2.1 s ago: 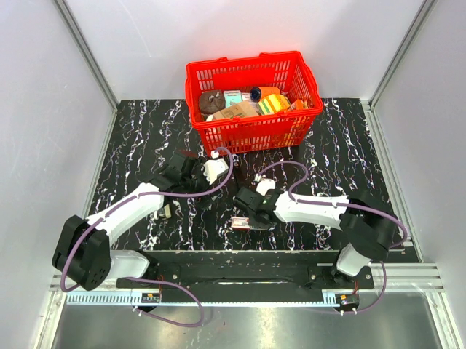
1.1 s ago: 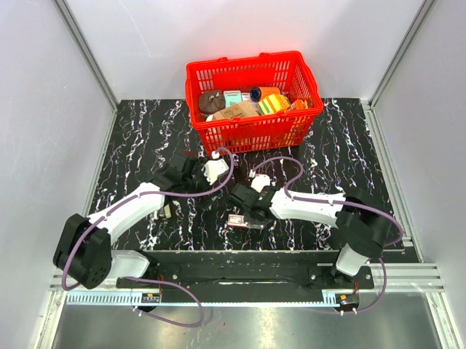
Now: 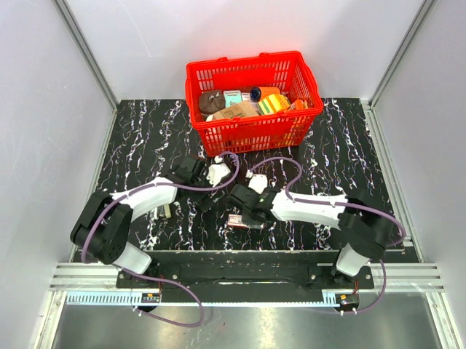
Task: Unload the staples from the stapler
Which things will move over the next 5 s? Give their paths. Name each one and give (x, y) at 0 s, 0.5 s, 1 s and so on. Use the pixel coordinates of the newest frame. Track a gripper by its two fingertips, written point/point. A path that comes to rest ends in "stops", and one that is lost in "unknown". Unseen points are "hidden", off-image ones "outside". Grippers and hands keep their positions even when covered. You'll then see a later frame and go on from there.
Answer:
silver staple strip: (210, 205) (208, 206) (208, 205) (208, 203) (215, 163) (221, 161) (224, 161) (224, 161) (224, 161) (231, 176) (252, 214)
left gripper: (204, 211)/(221, 196) (205, 207)/(211, 203) (205, 205)/(209, 202) (205, 203)/(208, 201) (213, 164)/(215, 161) (220, 160)/(221, 158) (224, 161)/(225, 158) (224, 161)/(225, 158) (224, 161)/(225, 158) (218, 158)/(220, 155) (209, 174)/(214, 171)
right gripper: (247, 222)/(253, 222) (250, 219)/(257, 220) (250, 219)/(258, 220) (250, 219)/(258, 220) (244, 205)/(249, 194) (232, 190)/(233, 173) (223, 181)/(224, 162) (222, 175)/(227, 158) (223, 166)/(227, 159) (230, 179)/(233, 175) (251, 215)/(254, 213)

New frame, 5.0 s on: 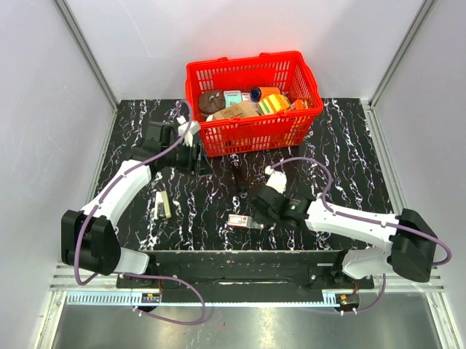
left gripper: (208, 175)/(213, 172) (204, 186)/(214, 182) (204, 188)/(215, 184) (205, 188)/(215, 185) (205, 188)/(215, 185) (205, 188)/(216, 185) (206, 188)/(216, 185) (205, 189)/(216, 185) (206, 192)/(216, 189) (212, 199)/(223, 196) (221, 203)/(232, 198)
right gripper: (253, 218)/(256, 216) (253, 226)/(256, 225) (252, 226)/(256, 225) (253, 226)/(256, 225) (253, 227)/(256, 227) (252, 227)/(256, 226) (256, 226)/(260, 225) (258, 231)/(264, 230) (257, 223)/(263, 223) stops

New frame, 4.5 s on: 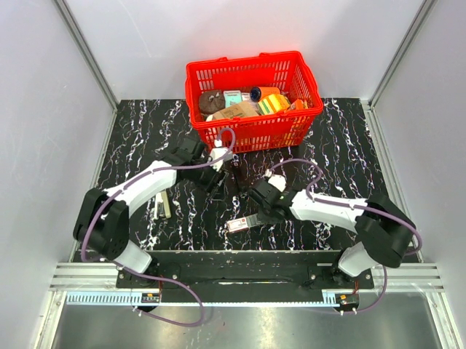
left gripper: (213, 199)/(224, 196) (222, 203)/(232, 198) (227, 207)/(238, 201) (231, 209)/(242, 202) (232, 210)/(243, 203) (232, 210)/(244, 202) (232, 204)/(247, 194) (234, 211)/(250, 203) (249, 223)/(259, 217) (258, 227)/(266, 221) (261, 228)/(265, 223)
right gripper: (258, 220)/(264, 220) (259, 222)/(264, 222) (259, 223)/(264, 223) (258, 222)/(263, 223) (258, 222)/(263, 222) (261, 227)/(265, 227) (261, 228)/(266, 226) (276, 220)/(281, 203) (302, 213)/(307, 194) (310, 214)/(313, 194) (312, 212)/(314, 194)

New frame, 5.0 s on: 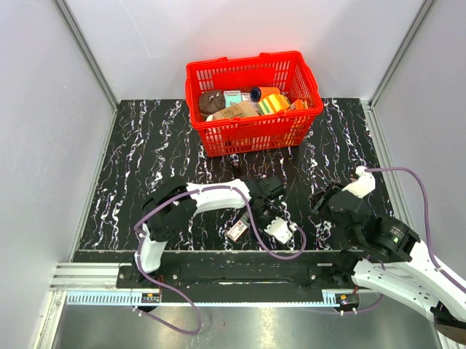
left gripper: (261, 228)/(265, 223) (261, 226)/(264, 224) (251, 185)/(255, 183) (217, 173)/(222, 172) (202, 167)/(207, 164) (190, 183)/(197, 180) (191, 183)/(197, 180) (194, 179)/(198, 177) (200, 180)/(204, 178) (206, 183)/(211, 181) (199, 177)/(206, 174)
right gripper: (312, 212)/(314, 194) (312, 212)/(314, 194) (310, 205)/(313, 188) (300, 206)/(304, 189) (290, 203)/(296, 184) (286, 203)/(293, 184) (287, 205)/(293, 186) (287, 207)/(292, 188) stops

